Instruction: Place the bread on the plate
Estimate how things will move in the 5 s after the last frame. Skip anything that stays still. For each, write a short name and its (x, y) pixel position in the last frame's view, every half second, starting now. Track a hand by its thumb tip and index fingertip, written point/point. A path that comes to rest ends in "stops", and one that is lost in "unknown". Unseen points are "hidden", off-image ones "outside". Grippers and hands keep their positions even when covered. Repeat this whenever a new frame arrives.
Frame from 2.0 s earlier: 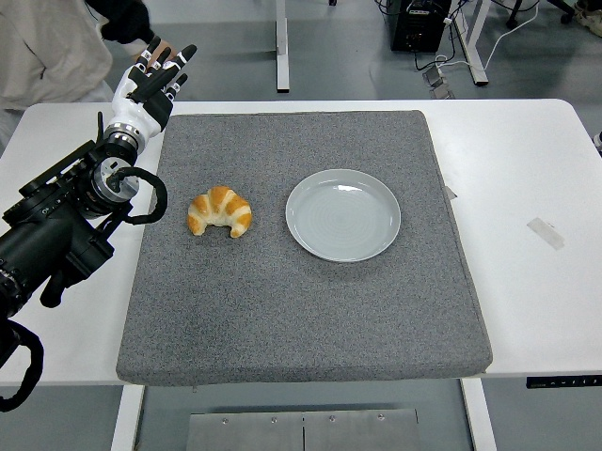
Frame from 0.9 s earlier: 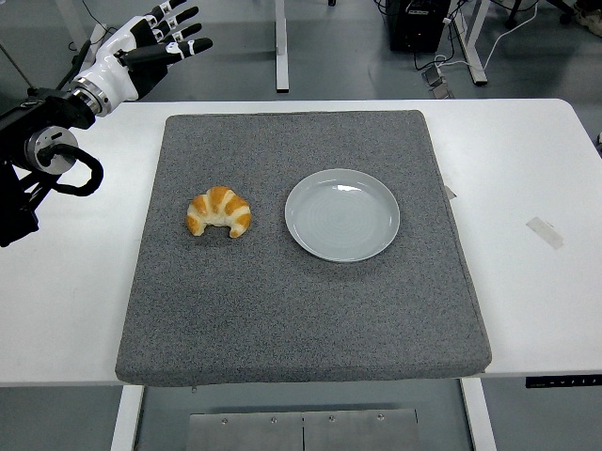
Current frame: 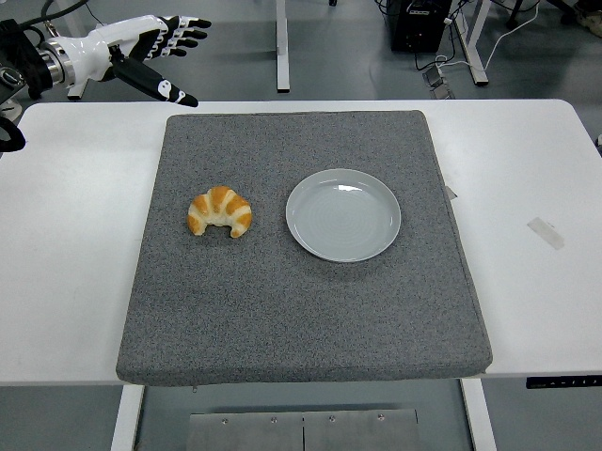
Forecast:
croissant: (219, 210) (219, 210) (219, 210) (219, 210) (219, 210) (219, 210) (218, 211) (214, 213) (211, 211) (212, 199) (223, 170)
white and black robot hand: (198, 104)/(211, 23) (192, 88)/(219, 3) (184, 160)/(241, 88) (194, 199)/(253, 140) (206, 224)/(261, 168) (202, 224)/(253, 170) (210, 228)/(250, 196) (216, 220)/(242, 204) (214, 215)/(237, 201) (216, 203)/(238, 189) (227, 173)/(250, 159)

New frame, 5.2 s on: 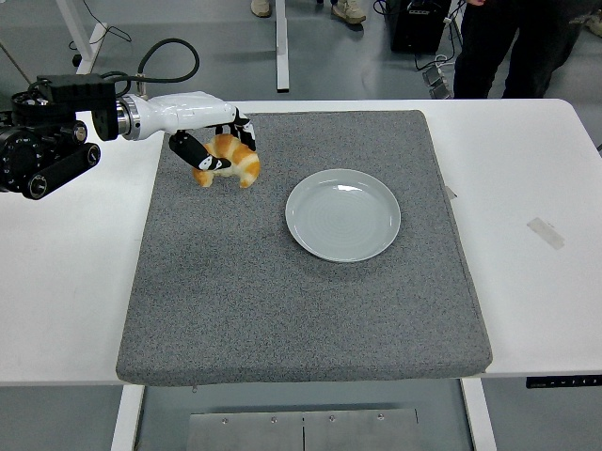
croissant: (227, 160) (257, 121) (292, 116) (328, 118) (304, 138) (317, 150) (330, 170) (326, 195) (321, 207) (318, 210) (317, 210)
white and black robot hand: (230, 163)/(254, 149) (260, 125)/(285, 111) (296, 121)/(322, 107) (333, 123)/(360, 110) (308, 143)/(334, 130) (322, 154)/(348, 141) (335, 173)/(361, 161) (330, 199)/(355, 186) (325, 211)/(349, 198) (322, 214)/(345, 201) (321, 214)/(344, 200)

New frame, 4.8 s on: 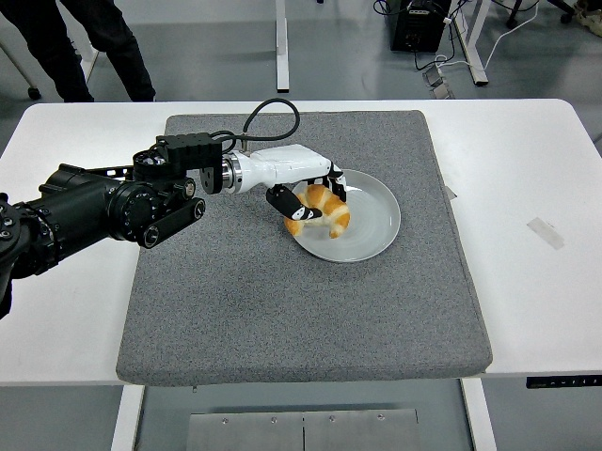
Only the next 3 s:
white and black robot hand: (322, 213)/(344, 200) (321, 214)/(345, 201) (320, 213)/(358, 180) (328, 187)/(367, 121) (336, 96)/(336, 20) (271, 26)/(220, 3) (195, 43)/(142, 15)

